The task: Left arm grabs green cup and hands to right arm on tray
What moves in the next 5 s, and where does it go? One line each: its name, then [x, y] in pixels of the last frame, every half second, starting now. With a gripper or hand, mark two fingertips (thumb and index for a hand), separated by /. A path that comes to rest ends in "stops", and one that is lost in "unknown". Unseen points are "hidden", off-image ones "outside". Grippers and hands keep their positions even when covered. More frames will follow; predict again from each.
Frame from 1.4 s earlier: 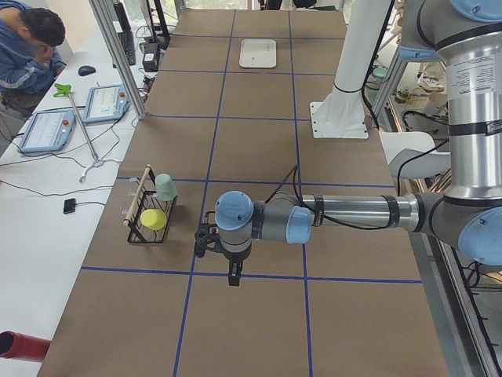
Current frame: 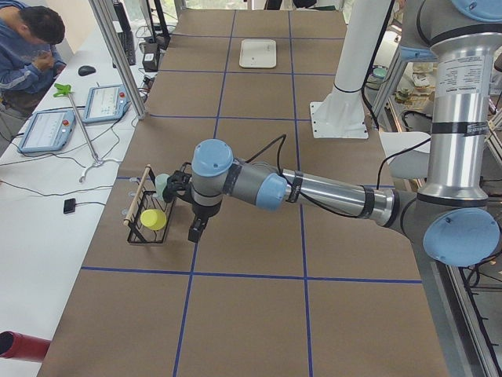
pale green cup: [166, 187] [166, 187] [166, 187] [166, 187] [166, 187] [166, 187] [166, 187] [165, 185] [165, 182] [165, 179] [170, 164]
human hand on the left: [45, 53]/[51, 53] [48, 62]/[53, 64] [50, 71]/[55, 74] [52, 75]/[57, 78] [54, 74]/[60, 75] [53, 68]/[59, 67] [39, 40]/[44, 39] [41, 44]/[46, 44] [47, 57]/[52, 58] [53, 70]/[58, 72] [54, 74]/[59, 76]
robot's left gripper: [197, 238]/[208, 213] [172, 225]/[188, 202] [165, 206]/[180, 185] [159, 181]/[170, 160] [154, 183]/[164, 164] [155, 189]/[164, 172] [157, 191]/[167, 175] [159, 192]/[168, 176] [159, 191]/[166, 180] [158, 183]/[165, 172] [164, 167]/[172, 157]
robot's right gripper: [244, 0]/outside [237, 2]/outside [230, 13]/[226, 6] [228, 20]/[224, 14] stops

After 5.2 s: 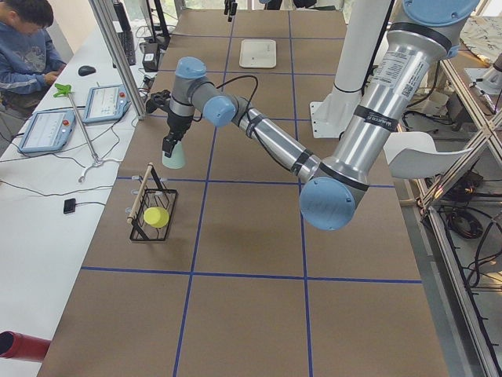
pale green cup: [173, 155] [181, 137] [189, 120] hidden hidden hidden hidden hidden hidden hidden hidden
robot's left gripper: [168, 157]/[176, 147] [171, 144]/[178, 133] [184, 126]/[188, 113] [196, 104]/[199, 90] [216, 77]/[218, 61] [232, 57]/[234, 39] [245, 44]/[247, 26] [255, 39]/[256, 21] stops
robot's right gripper: [228, 21]/[224, 14] [225, 23]/[222, 17] [221, 25]/[219, 23] [227, 24]/[224, 29] [238, 19]/[233, 30] [255, 11]/[248, 30] [262, 5]/[256, 28] [261, 4]/[255, 27] [260, 4]/[255, 27] [260, 7]/[255, 27] [259, 11]/[256, 26]

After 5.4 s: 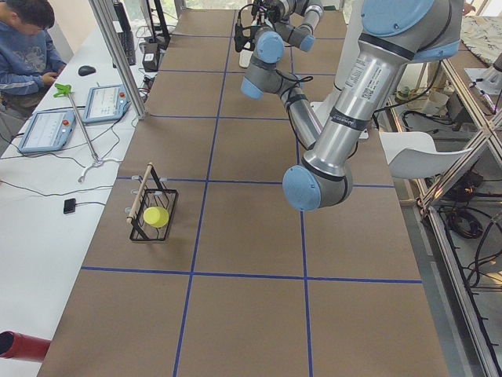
pale green cup: hidden hidden hidden hidden hidden hidden hidden hidden [228, 33] [239, 29] [245, 28]
robot's left gripper: [258, 39]/[259, 21] [258, 39]/[258, 21] [258, 40]/[259, 17] [258, 37]/[260, 11] [255, 40]/[257, 15] [250, 48]/[251, 23] [240, 66]/[241, 43] [223, 111]/[225, 90] [200, 155]/[205, 136] [192, 207]/[203, 190] [205, 248]/[215, 224]
robot's right gripper: [258, 15]/[256, 27] [259, 16]/[257, 26] [259, 16]/[259, 17] [260, 15]/[260, 16] [258, 19]/[257, 20] [244, 32]/[244, 33] [226, 43]/[226, 43] [220, 41]/[220, 41] [226, 34]/[226, 33] [239, 31]/[239, 30] [245, 30]/[245, 30]

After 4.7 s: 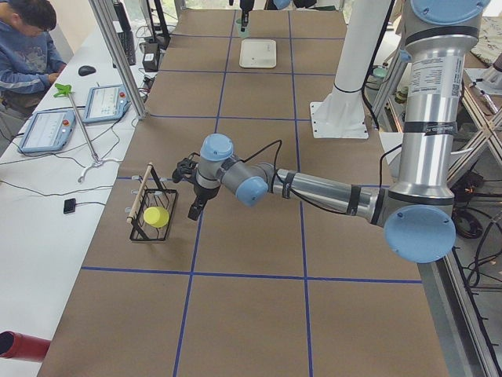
pale green cup: [242, 27] [246, 28] [250, 29] [252, 35] [254, 41] [255, 47] stops
robot's left gripper: [194, 219]/[207, 200] [215, 263]/[223, 237] [239, 283]/[244, 255] [248, 287]/[252, 259] [248, 287]/[253, 259] [247, 286]/[252, 258] [248, 287]/[253, 259] [249, 288]/[253, 260] [249, 283]/[253, 255] [256, 270]/[259, 242] [257, 272]/[260, 244]
robot's right gripper: [241, 30]/[241, 30] [247, 31]/[246, 30] [249, 31]/[249, 30] [251, 33]/[251, 33] [252, 43]/[252, 42] [253, 47]/[253, 46] [254, 48]/[253, 42] [251, 34]/[249, 26] [252, 13]/[248, 5] [258, 9]/[255, 2] [261, 9]/[258, 1]

